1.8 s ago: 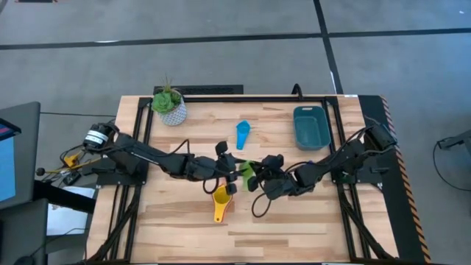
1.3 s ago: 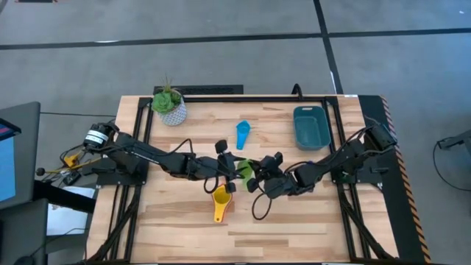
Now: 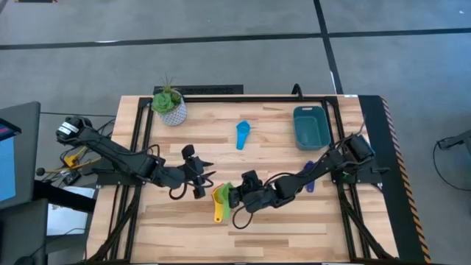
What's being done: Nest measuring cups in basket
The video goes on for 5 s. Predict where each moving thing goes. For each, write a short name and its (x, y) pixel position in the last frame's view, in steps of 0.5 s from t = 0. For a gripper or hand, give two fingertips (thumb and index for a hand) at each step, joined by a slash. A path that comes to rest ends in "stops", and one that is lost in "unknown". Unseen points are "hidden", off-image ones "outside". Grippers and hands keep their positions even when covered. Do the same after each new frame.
robot's left gripper: (214, 163)/(216, 170) (214, 163)/(216, 170) (214, 163)/(216, 170) (207, 170)/(209, 176) (204, 199)/(205, 205) (217, 207)/(217, 214) (217, 208)/(217, 215) (213, 206)/(214, 213) (218, 207)/(218, 213) (220, 205)/(220, 211) (213, 203)/(213, 209)
robot's right gripper: (229, 189)/(229, 188) (226, 191)/(227, 191) (224, 192)/(229, 190) (235, 190)/(241, 186) (233, 205)/(236, 203) (230, 212)/(232, 209) (231, 212)/(233, 209) (240, 208)/(242, 205) (232, 207)/(233, 205) (229, 208)/(230, 206) (235, 195)/(236, 193)

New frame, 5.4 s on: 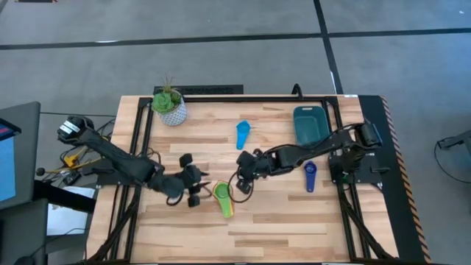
light blue measuring cup: (242, 134) (242, 134) (242, 134) (242, 134) (241, 133) (236, 136) (228, 162) (222, 191) (223, 198) stops
robot's left gripper: (210, 174)/(211, 181) (222, 141)/(224, 146) (235, 121)/(238, 126) (242, 114)/(247, 121) (239, 119)/(242, 124) (237, 117)/(237, 118) (227, 155)/(227, 155) (220, 178)/(220, 178) (219, 183)/(220, 184) (219, 182)/(221, 186) (220, 171)/(223, 176)
robot's right gripper: (238, 175)/(239, 173) (265, 168)/(267, 166) (265, 179)/(266, 178) (266, 186)/(270, 183) (267, 188)/(271, 184) (269, 190)/(272, 187) (269, 190)/(272, 187) (267, 186)/(270, 184) (267, 187)/(270, 184) (267, 189)/(270, 186) (274, 189)/(277, 186)

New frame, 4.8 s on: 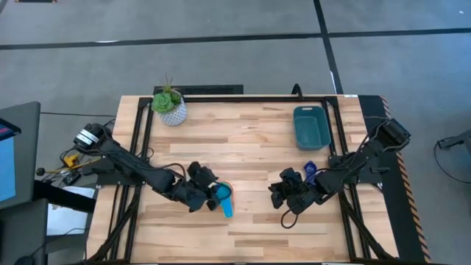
dark blue measuring cup: (311, 175) (311, 175) (311, 175) (311, 175) (311, 175) (311, 175) (311, 175) (311, 175) (310, 175) (294, 180) (286, 183)
robot's left gripper: (220, 178)/(223, 183) (219, 173)/(221, 177) (220, 174)/(221, 177) (216, 170)/(217, 173) (215, 170)/(217, 172) (213, 168)/(215, 171) (210, 170)/(211, 172) stops
robot's right gripper: (268, 188)/(271, 186) (295, 187)/(299, 184) (309, 170)/(317, 166) (310, 165)/(317, 162) (311, 164)/(316, 161) (311, 163)/(316, 161) (305, 166)/(310, 165) (307, 168)/(309, 167) (312, 168)/(312, 168) (289, 174)/(289, 174) (287, 168)/(289, 166)

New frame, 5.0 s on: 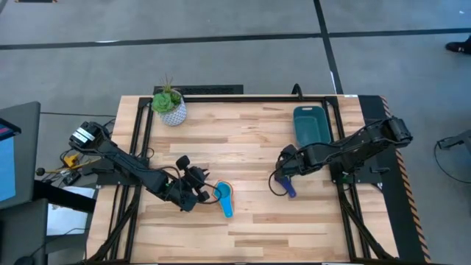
dark blue measuring cup: (286, 183) (286, 183) (272, 181) (253, 182) (235, 184) (227, 191) (227, 194) (226, 196) stops
human hand: outside outside outside outside outside outside outside (434, 205)/(434, 211) (413, 113)/(405, 116) (408, 58)/(397, 62) outside
robot's left gripper: (209, 170)/(210, 172) (209, 169)/(211, 171) (209, 169)/(211, 171) (210, 167)/(211, 169) (212, 164)/(213, 166) (212, 164)/(214, 166) (212, 164)/(214, 166) (212, 164)/(214, 166) (212, 165)/(213, 167) (212, 171)/(213, 173) (209, 206)/(209, 209)
robot's right gripper: (287, 168)/(289, 166) (281, 171)/(286, 166) (278, 174)/(280, 172) (243, 165)/(243, 164) (235, 171)/(235, 170) (226, 182)/(227, 182) (228, 184)/(228, 183) (228, 187)/(228, 187) (225, 189)/(228, 187) (222, 190)/(226, 187) (240, 193)/(243, 189)

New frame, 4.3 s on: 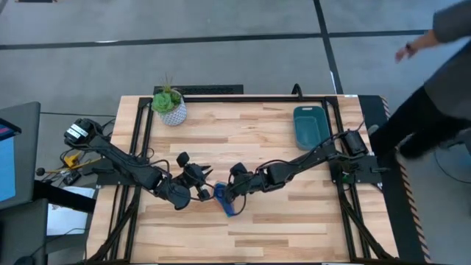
green measuring cup: (224, 198) (224, 198) (224, 198) (224, 198) (226, 195) (229, 192) stops
yellow measuring cup: (224, 198) (224, 198) (224, 198) (224, 198) (227, 195) (229, 193) stops
light blue measuring cup: (224, 198) (224, 198) (224, 198) (224, 198) (227, 195) (230, 191) stops
dark blue measuring cup: (224, 198) (224, 198) (224, 198) (224, 198) (227, 194) (230, 190) stops
robot's left gripper: (212, 166)/(214, 168) (209, 192)/(209, 195) (215, 211)/(215, 214) (224, 206)/(224, 209) (227, 203)/(227, 206) (229, 200)/(229, 202) (234, 193)/(234, 196) (222, 206)/(221, 209) (225, 206)/(225, 209) (230, 203)/(230, 205) (232, 200)/(232, 202)
robot's right gripper: (222, 191)/(226, 188) (231, 186)/(235, 182) (237, 199)/(239, 197) (234, 203)/(236, 201) (239, 202)/(240, 200) (248, 193)/(250, 191) (260, 191)/(261, 188) (244, 178)/(249, 169) (243, 190)/(245, 184) (241, 195)/(243, 189) (242, 194)/(245, 185)

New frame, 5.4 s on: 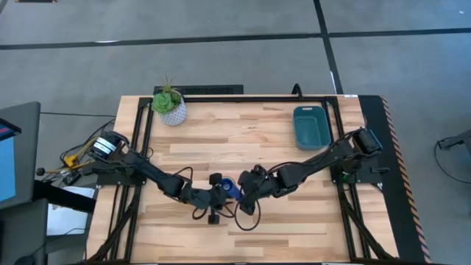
green measuring cup: (230, 190) (230, 190) (230, 189) (230, 189) (230, 189) (230, 189) (229, 188) (229, 188) (229, 187) (232, 184) (232, 180)
light blue measuring cup: (230, 189) (230, 189) (230, 188) (230, 188) (230, 188) (230, 188) (229, 187) (229, 187) (229, 186) (232, 183) (232, 179)
dark blue measuring cup: (231, 189) (231, 188) (231, 188) (231, 188) (231, 188) (231, 187) (230, 187) (230, 186) (230, 186) (233, 182) (233, 178)
robot's left gripper: (233, 199)/(233, 201) (225, 194)/(225, 197) (221, 188)/(222, 191) (220, 187)/(221, 190) (220, 187)/(221, 190) (220, 187)/(221, 190) (220, 186)/(220, 189) (219, 186)/(220, 189) (217, 183)/(217, 186) (206, 169)/(207, 172) (205, 168)/(206, 171)
robot's right gripper: (236, 201)/(243, 184) (235, 200)/(242, 182) (233, 201)/(240, 184) (234, 203)/(241, 187) (237, 197)/(243, 185) (239, 197)/(242, 185) (238, 195)/(240, 184) (238, 193)/(240, 185) (240, 192)/(241, 185) (243, 187)/(244, 180) (243, 184)/(245, 176)

